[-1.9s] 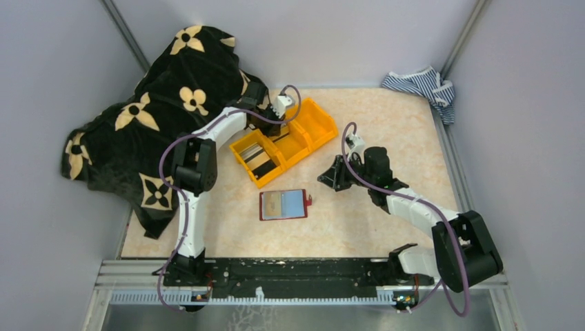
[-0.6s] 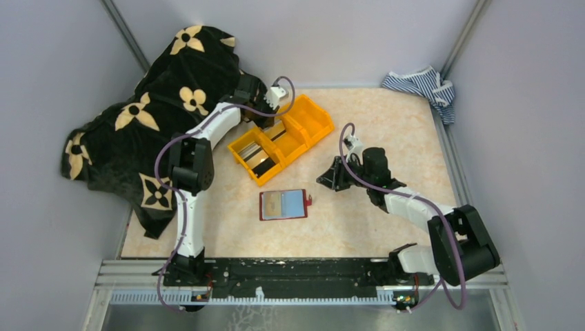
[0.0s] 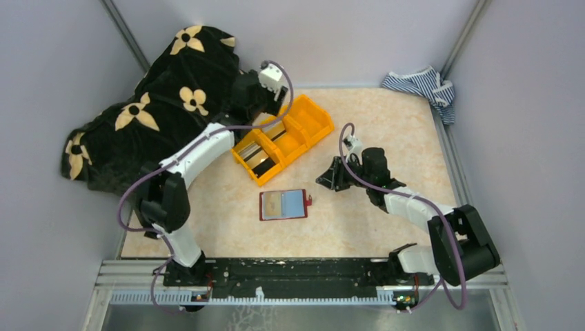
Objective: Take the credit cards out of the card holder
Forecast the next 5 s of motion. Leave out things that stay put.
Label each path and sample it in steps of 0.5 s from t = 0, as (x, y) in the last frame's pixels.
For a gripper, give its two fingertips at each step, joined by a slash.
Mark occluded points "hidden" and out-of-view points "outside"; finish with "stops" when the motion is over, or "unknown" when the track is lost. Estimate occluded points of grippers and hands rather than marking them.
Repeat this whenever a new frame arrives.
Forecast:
robot's left gripper: (263, 88)/(281, 98) (234, 140)/(257, 138) (205, 170)/(225, 160) (205, 175)/(226, 164) (206, 174)/(227, 164) (207, 174)/(228, 164) (208, 174)/(229, 164) stops
robot's right gripper: (316, 180)/(323, 178) (291, 196)/(303, 189) (264, 208)/(278, 196) (266, 208)/(277, 199) (272, 202)/(272, 202) (279, 204)/(279, 204) (275, 209)/(291, 197) (275, 211)/(291, 200) (276, 210)/(286, 202) (280, 207)/(281, 206) (275, 212)/(287, 203)

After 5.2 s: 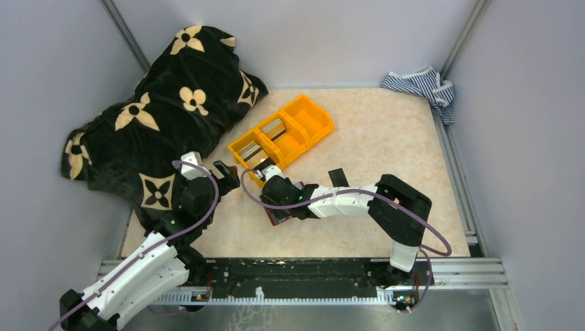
red card holder: (286, 203) (285, 203) (281, 205) (281, 207) (282, 210) (281, 210) (279, 212) (275, 213) (278, 208) stops
robot's left gripper: (213, 175)/(234, 167) (214, 174)/(235, 166) (214, 174)/(235, 166) (224, 174)/(244, 170) (228, 175)/(248, 172) (228, 175)/(248, 172) (227, 175)/(247, 172) (243, 191)/(260, 191) (245, 202)/(261, 201) (255, 213)/(268, 209) (257, 212)/(270, 208)
robot's right gripper: (275, 212)/(287, 203) (273, 214)/(286, 204) (278, 209)/(278, 208) (282, 211)/(282, 211) (276, 209)/(279, 208) (277, 213)/(282, 211) (276, 214)/(278, 212) (271, 213)/(271, 213) (276, 207)/(276, 206) stops

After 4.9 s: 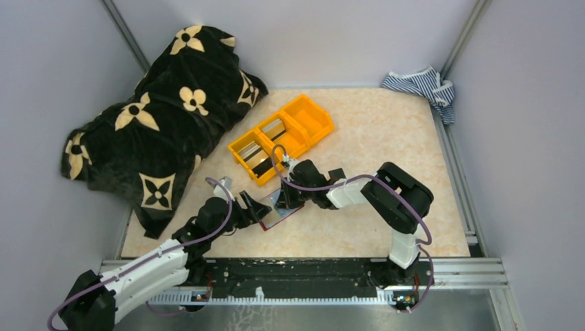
robot's left gripper: (257, 212)/(270, 208) (256, 212)/(270, 207) (256, 209)/(270, 203) (257, 208)/(270, 202) (256, 206)/(270, 202) (257, 210)/(271, 205) (257, 212)/(271, 207) (259, 211)/(272, 206) (260, 207)/(274, 202) (271, 199)/(285, 195) (274, 195)/(287, 192)

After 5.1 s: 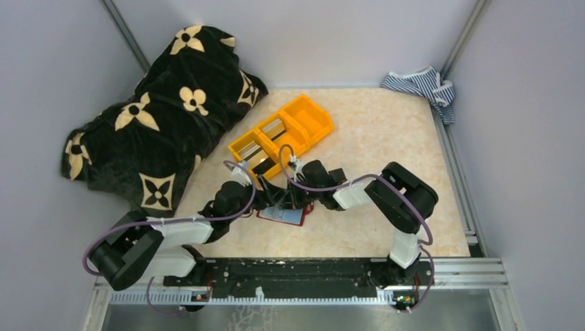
robot's left gripper: (275, 194)/(287, 191) (276, 189)/(287, 186) (268, 201)/(280, 198) (265, 207)/(278, 203) (265, 210)/(278, 206) (266, 210)/(279, 207) (265, 209)/(278, 205) (265, 209)/(278, 205) (268, 209)/(280, 206) (278, 207)/(289, 204) (289, 202)/(298, 200)
robot's right gripper: (281, 207)/(281, 207) (285, 208)/(285, 208) (285, 208)/(285, 208) (285, 208)/(285, 208) (285, 209)/(285, 209) (285, 209)/(285, 209) (285, 209)/(285, 209) (284, 209)/(285, 209) (284, 209)/(284, 209) (284, 209)/(284, 209) (292, 209)/(298, 208)

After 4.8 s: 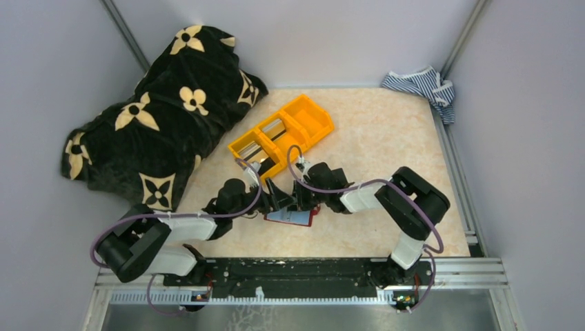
red card holder: (290, 210) (301, 211) (313, 211) (320, 212) (323, 212) stops
gold card with black stripe: hidden hidden (303, 209) (311, 210) (318, 210) (325, 211) (330, 212) (333, 215) stops
robot's left gripper: (286, 202)/(297, 200) (292, 205)/(302, 202) (299, 201)/(308, 199) (306, 202)/(314, 200) (316, 200)/(324, 199) (322, 200)/(329, 199) (328, 200)/(336, 200) (334, 203)/(342, 204) (321, 203)/(332, 205) (315, 204)/(328, 207) (321, 207)/(333, 210)
robot's right gripper: (287, 209)/(288, 208) (303, 209)/(310, 208) (305, 208)/(312, 208) (308, 206)/(322, 207) (313, 202)/(328, 208) (318, 201)/(334, 209) (321, 202)/(337, 211) (329, 205)/(343, 212) (342, 210)/(342, 210) (346, 207)/(346, 207) (348, 215)/(348, 215)

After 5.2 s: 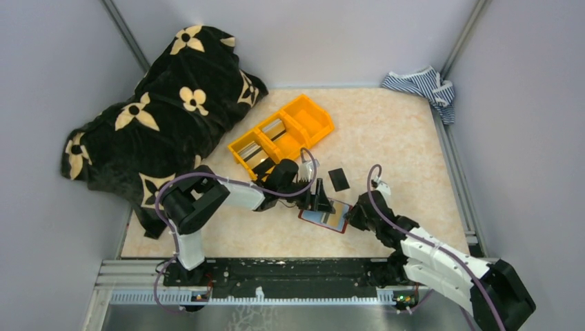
red card holder: (325, 214) (323, 214) (323, 214) (324, 214) (321, 213) (319, 213) (317, 213) (317, 213) (316, 212) stops
gold card with black stripe: (335, 215) (329, 215) (329, 214) (330, 213) (326, 212) (323, 212) (322, 211) (320, 211) (318, 210) (310, 204) (303, 189)
robot's left gripper: (323, 210)/(335, 211) (325, 210)/(335, 211) (328, 211)/(331, 211) (327, 212)/(327, 212) (321, 209)/(321, 209) (320, 210)/(320, 210) (316, 208)/(317, 208) (316, 207)/(316, 207) (312, 206)/(312, 206) (302, 203)/(302, 203) (292, 191)/(292, 191)
robot's right gripper: (346, 215)/(346, 216) (340, 212)/(341, 212) (338, 211)/(338, 211) (338, 211)/(338, 211) (338, 205)/(338, 205) (330, 205)/(330, 205) (330, 208)/(330, 208) (328, 207)/(328, 207) (327, 206)/(327, 206) stops

